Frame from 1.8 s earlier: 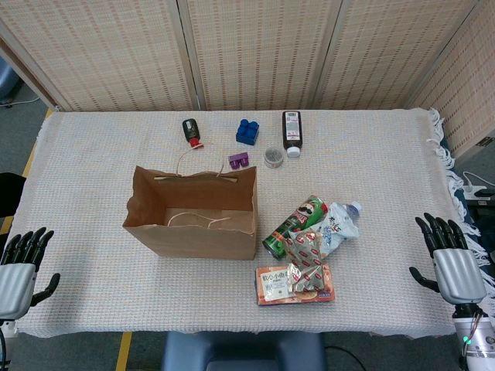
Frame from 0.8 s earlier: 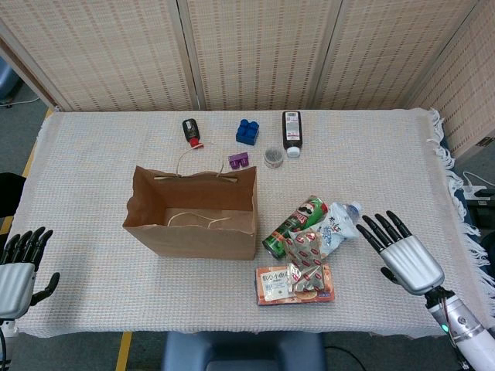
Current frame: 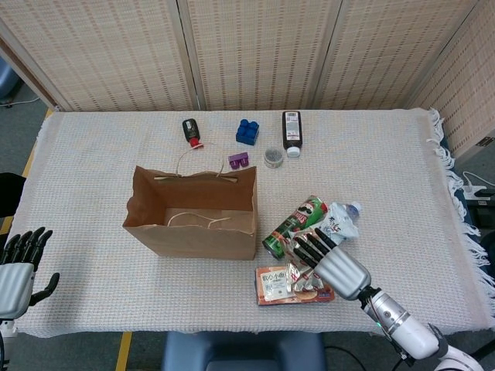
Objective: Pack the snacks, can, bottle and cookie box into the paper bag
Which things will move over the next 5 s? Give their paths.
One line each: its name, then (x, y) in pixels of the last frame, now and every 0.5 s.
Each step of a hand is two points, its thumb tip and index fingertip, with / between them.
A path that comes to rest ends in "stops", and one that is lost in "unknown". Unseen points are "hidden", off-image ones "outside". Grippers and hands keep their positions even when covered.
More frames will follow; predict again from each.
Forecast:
silver and red foil snack bag: (304, 261) (300, 262) (302, 266) (307, 260) (316, 206) (258, 183) (220, 186) (223, 214) (225, 223) stops
right robot hand: (311, 277)/(294, 250) (302, 278)/(284, 250) (303, 274)/(290, 251) (310, 260)/(301, 241) (336, 209)/(328, 183) (273, 185)/(266, 158) (218, 188)/(213, 165) (216, 188)/(200, 144) (276, 206)/(260, 154) (336, 237)/(321, 184) (351, 257)/(337, 209)

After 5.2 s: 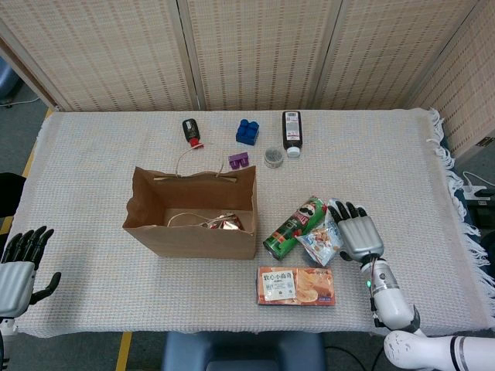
light blue and white snack bag: (330, 231) (317, 235) (320, 213) (292, 173) (218, 178) (206, 189) (214, 184) (230, 189) hidden (237, 216) (237, 216)
right robot hand: (341, 254)/(329, 206) (320, 247)/(314, 219) (328, 225)/(326, 199) (301, 189)/(300, 161) (232, 193)/(229, 161) (217, 201)/(211, 162) (217, 192)/(210, 143) (200, 195)/(191, 148) (211, 186)/(203, 139) (267, 180)/(260, 126) (336, 216)/(326, 162)

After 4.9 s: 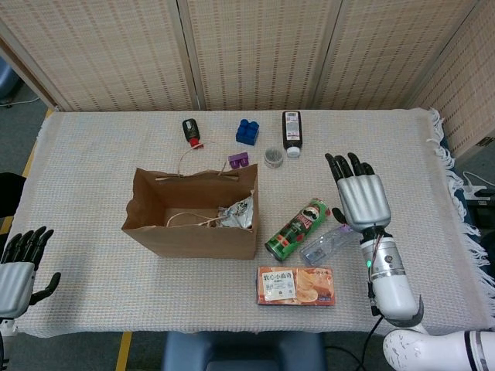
green chip can: (298, 230) (298, 230) (298, 230) (297, 228) (299, 227) (311, 189) (287, 143) (218, 147) (188, 169) (191, 169) (192, 176)
right robot hand: (334, 209)/(327, 155) (342, 242)/(323, 194) (323, 238)/(306, 194) (298, 236)/(285, 199) (294, 239)/(283, 215) (307, 203)/(307, 174) (280, 165)/(289, 123) (212, 175)/(217, 126) (180, 195)/(185, 149) (183, 196)/(189, 150) (183, 200)/(190, 157)

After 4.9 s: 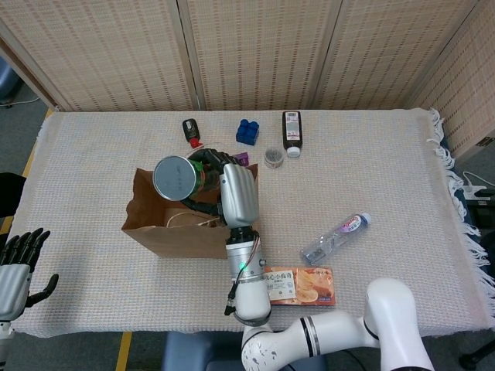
green chip can: (192, 175) (195, 179) (195, 185) (197, 187) (201, 185) (190, 214) (181, 234) stops
right robot hand: (183, 199)/(189, 157) (186, 201)/(194, 160) (186, 206)/(196, 166) (189, 205)/(204, 154) (192, 202)/(210, 142) (196, 199)/(214, 136) (234, 183)/(253, 116) (310, 201)/(314, 138) (375, 246)/(358, 193) (363, 258)/(340, 211) (344, 256)/(324, 214)

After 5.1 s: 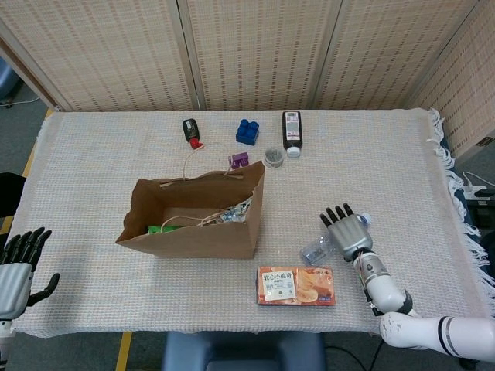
clear plastic water bottle: (335, 239) (335, 238) (347, 216) (349, 151) (277, 128) (230, 137) (216, 145) (231, 136) (220, 149) (203, 172) (197, 191)
right robot hand: (340, 255)/(321, 215) (335, 254)/(321, 225) (341, 225)/(339, 199) (341, 161)/(353, 135) (265, 138)/(292, 111) (214, 148)/(247, 123) (199, 158)/(233, 132) (212, 149)/(248, 124) (204, 164)/(235, 133) (193, 187)/(216, 153) (202, 188)/(221, 139)

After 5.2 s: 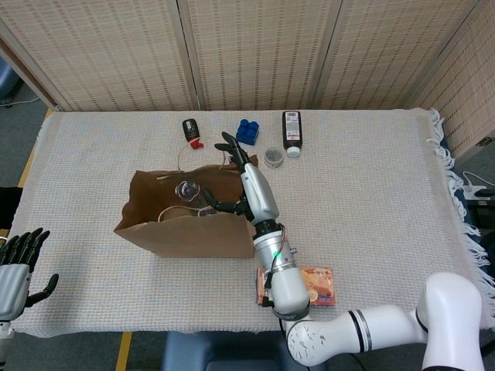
clear plastic water bottle: (194, 198) (175, 211) stops
right robot hand: (206, 189)/(223, 133) (240, 193)/(254, 134) (334, 201)/(335, 145) (341, 261)/(309, 212) (327, 300)/(291, 253) (325, 314)/(293, 267) (316, 312)/(290, 265) (310, 307)/(289, 259) (305, 302)/(288, 253) (292, 302)/(277, 255) (292, 300)/(279, 257)

